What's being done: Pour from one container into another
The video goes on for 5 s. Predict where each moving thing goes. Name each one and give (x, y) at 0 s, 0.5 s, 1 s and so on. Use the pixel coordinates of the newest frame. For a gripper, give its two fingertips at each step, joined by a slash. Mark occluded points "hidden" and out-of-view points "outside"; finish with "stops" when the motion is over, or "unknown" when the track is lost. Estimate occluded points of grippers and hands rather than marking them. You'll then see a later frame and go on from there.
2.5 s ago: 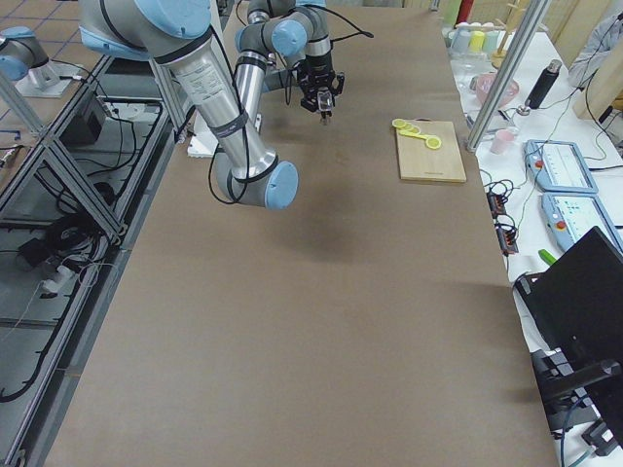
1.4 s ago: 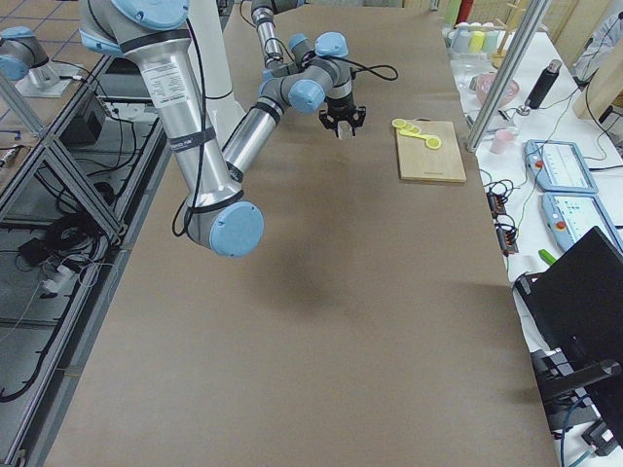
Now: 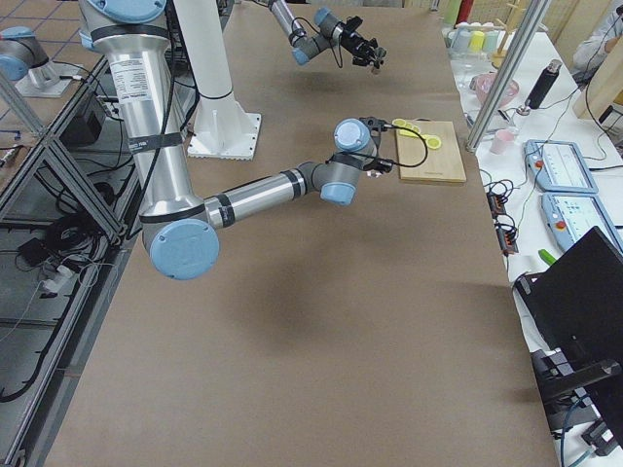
steel jigger: (378, 61) (378, 55) (379, 48) (377, 44) (373, 44) (367, 50) (363, 57) (362, 62) (361, 64) stops
robot's left gripper: (382, 65)/(379, 69) (384, 60)/(381, 64) (386, 53)/(383, 56) (382, 48)/(381, 52) (377, 46)/(377, 49) (368, 52)/(369, 54) (366, 59)/(367, 61) (365, 63)/(366, 65) (364, 65)/(365, 67) stops
robot's right gripper: (368, 169)/(382, 171) (365, 189)/(378, 193) (365, 207)/(379, 211) (362, 208)/(376, 210) (361, 210)/(374, 212) (362, 210)/(376, 212) (363, 208)/(376, 210) (358, 212)/(372, 214) (349, 217)/(363, 219) (342, 226)/(355, 228) (340, 228)/(353, 230)

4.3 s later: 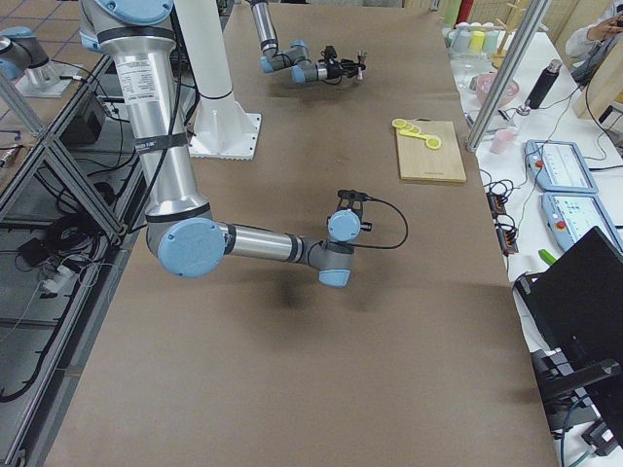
robot's left gripper: (363, 66)/(365, 68) (362, 68)/(363, 70) (360, 68)/(362, 71) (360, 68)/(362, 72) (355, 64)/(361, 74) (350, 62)/(355, 72) (345, 54)/(348, 65) (343, 44)/(346, 54) (344, 36)/(346, 49) (351, 39)/(351, 57) (366, 43)/(360, 65)
robot's right gripper: (344, 222)/(358, 225) (339, 228)/(353, 230) (341, 228)/(354, 230) (341, 228)/(356, 230) (340, 228)/(358, 231) (340, 223)/(363, 227) (345, 211)/(371, 215) (370, 200)/(398, 205) (406, 202)/(434, 215) (421, 230)/(444, 254) (403, 274)/(415, 305)

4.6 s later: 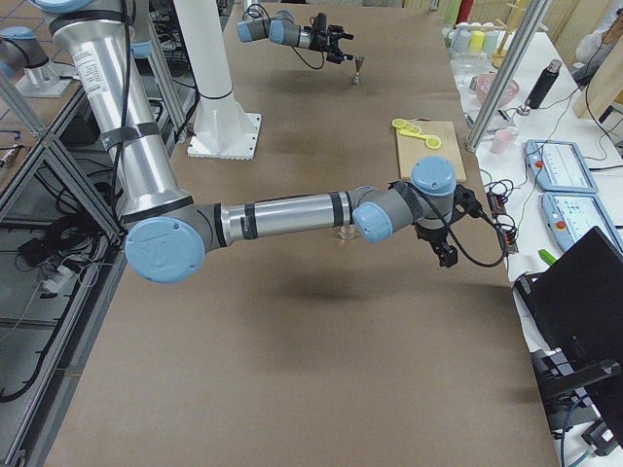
robot's left gripper: (353, 39)/(353, 58) (367, 46)/(360, 67) (370, 62)/(359, 79) (388, 47)/(379, 61) (397, 25)/(392, 37) (386, 13)/(386, 23) (370, 5)/(372, 13) outside/(352, 3) outside/(346, 1) outside outside
robot's right gripper: (422, 238)/(443, 262) (398, 279)/(408, 311) (364, 308)/(360, 345) (330, 320)/(324, 357) (338, 310)/(337, 346) (338, 311)/(337, 347) (338, 311)/(337, 346) (340, 309)/(339, 344) (341, 307)/(340, 343) stops

